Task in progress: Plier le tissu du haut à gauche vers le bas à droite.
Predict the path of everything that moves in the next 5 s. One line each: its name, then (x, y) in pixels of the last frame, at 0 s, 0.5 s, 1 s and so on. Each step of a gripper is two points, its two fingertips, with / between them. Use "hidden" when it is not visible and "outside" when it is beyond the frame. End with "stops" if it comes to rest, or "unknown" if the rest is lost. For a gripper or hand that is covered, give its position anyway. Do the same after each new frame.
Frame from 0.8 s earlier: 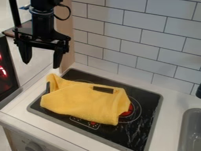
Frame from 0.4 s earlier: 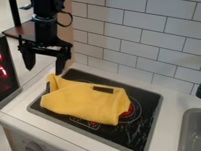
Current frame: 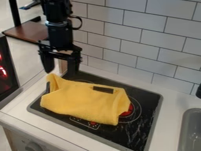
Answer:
yellow cloth: (85, 100) (85, 100) (85, 100) (85, 100) (86, 100) (86, 100) (86, 99) (82, 100) (78, 105) (76, 107) (76, 106)
black robot gripper: (48, 73)/(71, 79) (62, 80)/(80, 86) (72, 85)/(87, 92) (75, 87)/(88, 95) (79, 89)/(84, 93) (79, 86)/(83, 90) (75, 88)/(77, 91) (64, 98)/(64, 101) (54, 115)/(53, 118) (51, 127)/(50, 130) (55, 120)/(49, 132)

